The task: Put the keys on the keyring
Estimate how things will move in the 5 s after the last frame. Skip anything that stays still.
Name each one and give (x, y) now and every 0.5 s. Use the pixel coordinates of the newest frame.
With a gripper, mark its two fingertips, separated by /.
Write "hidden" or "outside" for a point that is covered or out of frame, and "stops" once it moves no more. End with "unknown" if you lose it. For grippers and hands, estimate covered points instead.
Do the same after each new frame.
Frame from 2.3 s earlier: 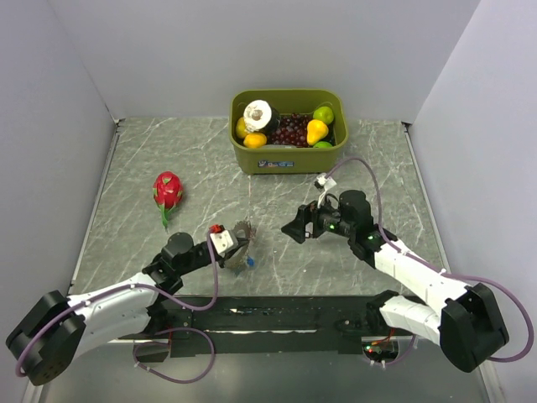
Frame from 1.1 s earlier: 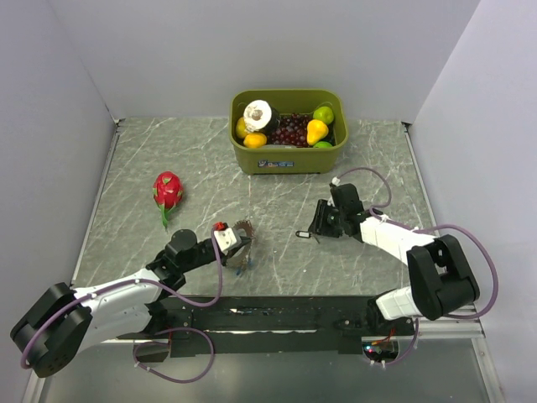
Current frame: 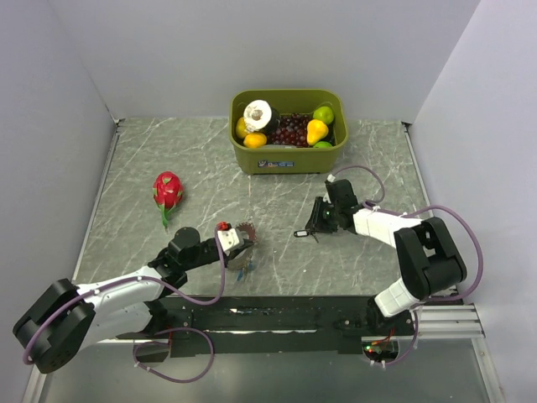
key with black tag: (305, 234) (313, 234) (314, 233) (314, 234) (314, 235) (314, 235) hidden (291, 232) (282, 238) (279, 242) (271, 252)
robot's right gripper: (306, 227)/(312, 229) (308, 226)/(308, 226) (308, 223)/(310, 223) (297, 226)/(311, 224) (305, 229)/(313, 228) (309, 229)/(309, 229) (308, 224)/(308, 224) (293, 227)/(293, 227) (279, 236)/(279, 236) (283, 233)/(283, 233) (270, 248)/(270, 248)

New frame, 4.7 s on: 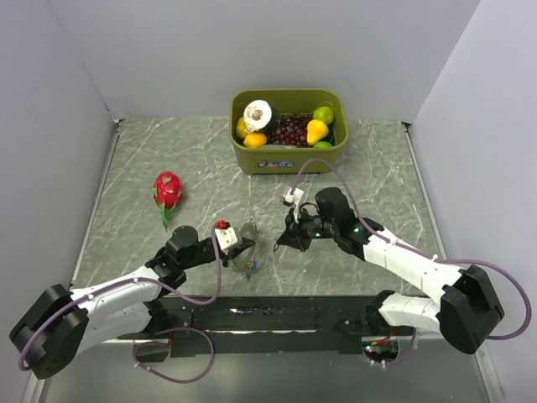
large metal keyring with coloured tags: (246, 248) (247, 247) (247, 247) (247, 248) (250, 251) (251, 252) (250, 254) (249, 256) (251, 259) (254, 262) (257, 265)
key with black tag: (277, 246) (268, 255) (268, 255) (268, 254) (266, 254) (262, 255) (262, 257) (263, 259) (265, 261) stops
robot's left gripper: (254, 242)/(254, 242) (255, 242)/(255, 242) (255, 242)/(255, 242) (256, 243)/(256, 243) (258, 248)/(258, 248) (258, 250)/(258, 250) (257, 250)/(257, 250) (255, 252)/(255, 252) (256, 251)/(256, 251) (256, 251)/(256, 251) (257, 257)/(257, 257)
robot's right gripper: (277, 241)/(277, 241) (268, 251)/(268, 251) (269, 250)/(269, 250) (269, 250)/(269, 250) (267, 249)/(267, 249) (263, 251)/(263, 251) (263, 251)/(263, 251) (262, 252)/(262, 252) (263, 256)/(264, 248) (273, 245)/(277, 228) (273, 251)/(274, 235)

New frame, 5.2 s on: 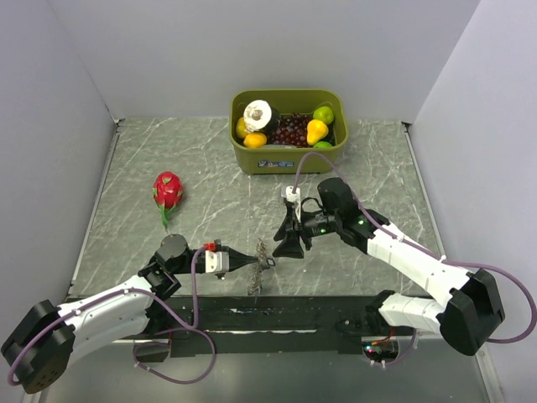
large metal keyring with coloured tags: (258, 266) (262, 268) (263, 262) (266, 250) (260, 254) (257, 254) (257, 255) (258, 256) (260, 258) (263, 261) (264, 264)
key with black tag: (268, 263) (268, 267) (270, 261) (274, 255) (275, 253) (273, 255) (271, 256) (271, 258) (271, 260) stops
robot's left gripper: (258, 260)/(258, 260) (258, 264)/(258, 264) (262, 253)/(262, 253) (268, 243)/(268, 243) (271, 244)/(271, 244) (269, 247)/(269, 247) (267, 250)/(267, 250) (267, 249)/(267, 249) (267, 253)/(267, 253) (266, 256)/(266, 256) (264, 259)/(264, 259)
robot's right gripper: (272, 254)/(273, 239) (271, 258)/(271, 247) (273, 263)/(275, 249) (276, 255)/(282, 241) (281, 247)/(290, 233) (278, 251)/(282, 241) (276, 253)/(279, 246) (276, 258)/(277, 254) (273, 262)/(274, 254) (267, 262)/(267, 256) (266, 261)/(266, 259)

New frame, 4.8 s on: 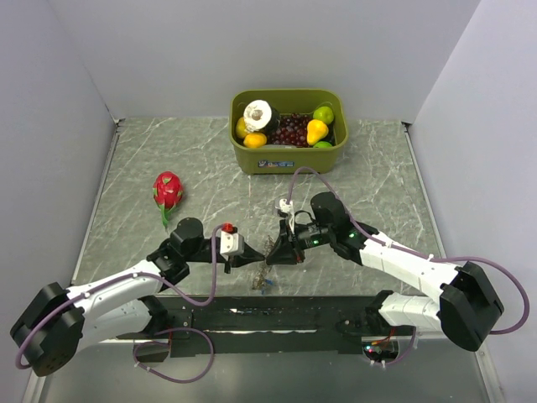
robot's right gripper: (266, 261)/(266, 259) (265, 260)/(265, 260) (266, 258)/(266, 258) (272, 257)/(274, 244) (276, 275)/(281, 255) (272, 271)/(275, 250) (268, 266)/(268, 257) (271, 263)/(271, 263) (275, 261)/(275, 261) stops

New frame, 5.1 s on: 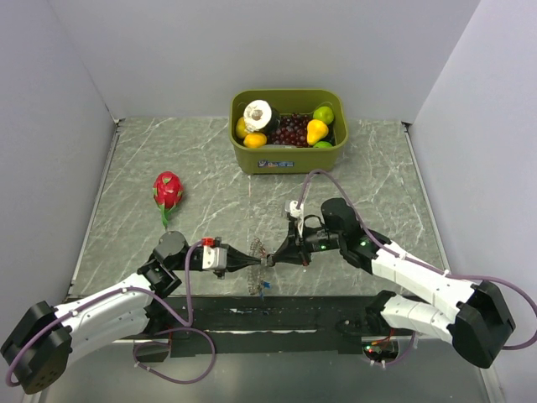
large metal keyring with coloured tags: (258, 266) (261, 267) (263, 268) (261, 272) (260, 277) (258, 278) (256, 280) (249, 277) (249, 275) (258, 272) (265, 273)
key with black tag: (269, 261) (267, 261) (264, 261) (264, 265) (264, 269) (264, 269) (264, 269) (260, 273) (261, 271) (262, 266) (268, 264)
robot's left gripper: (260, 262)/(260, 262) (260, 264)/(260, 264) (261, 265)/(261, 265) (261, 265)/(261, 265) (261, 265)/(261, 265) (262, 265)/(262, 265) (262, 265)/(262, 265) (261, 265)/(261, 265) (261, 264)/(261, 264) (262, 259)/(262, 259) (265, 247)/(264, 258)
robot's right gripper: (273, 257)/(273, 257) (276, 257)/(282, 237) (273, 262)/(273, 250) (267, 267)/(266, 260) (263, 269)/(262, 261) (263, 265)/(263, 252) (265, 268)/(265, 256) (263, 265)/(263, 260) (262, 266)/(262, 266) (262, 261)/(262, 261) (267, 256)/(267, 256)

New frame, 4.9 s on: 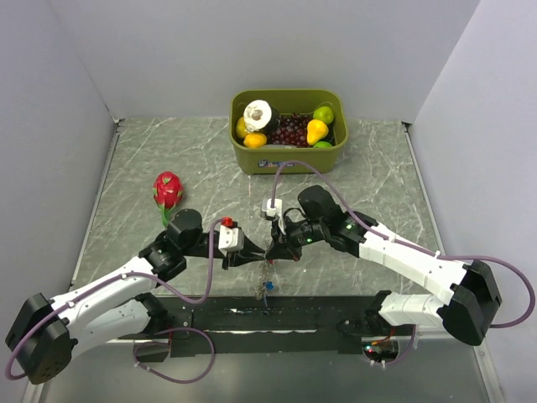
large metal keyring with coloured tags: (264, 274) (266, 270) (267, 267) (269, 264) (265, 260) (262, 258) (257, 263) (256, 267) (263, 268) (269, 269) (270, 266)
key with black tag: (268, 264) (268, 264) (269, 263) (272, 256) (269, 252) (264, 250) (263, 254) (264, 257) (270, 260) (275, 264) (275, 272)
robot's left gripper: (264, 252)/(264, 258) (266, 246)/(266, 262) (268, 256)/(268, 256) (268, 256)/(268, 256) (262, 251)/(262, 251) (260, 248)/(260, 248) (261, 250)/(261, 250) (260, 250)/(260, 250) (262, 247)/(262, 248) (264, 231)/(265, 248) (265, 239)/(265, 252)
robot's right gripper: (265, 257)/(265, 257) (269, 257)/(269, 257) (269, 256)/(269, 256) (270, 258)/(273, 240) (272, 255)/(273, 234) (268, 258)/(266, 241) (261, 255)/(260, 244) (259, 250)/(259, 247) (261, 246)/(261, 246) (269, 251)/(269, 251) (270, 253)/(270, 253)

